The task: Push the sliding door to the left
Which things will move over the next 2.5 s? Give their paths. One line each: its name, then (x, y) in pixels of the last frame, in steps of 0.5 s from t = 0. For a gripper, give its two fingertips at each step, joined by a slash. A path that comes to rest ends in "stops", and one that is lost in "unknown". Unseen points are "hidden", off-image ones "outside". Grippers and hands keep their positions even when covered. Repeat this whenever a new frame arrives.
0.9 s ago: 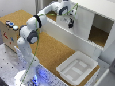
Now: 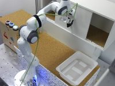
white sliding door: (72, 18) (68, 15) (63, 13) (61, 12) (60, 11) (59, 11)
gripper: (70, 19)/(68, 18) (65, 17)/(63, 16) (61, 14)/(59, 14) (58, 13)/(56, 13) (56, 12)/(54, 12) (59, 13)/(53, 13)

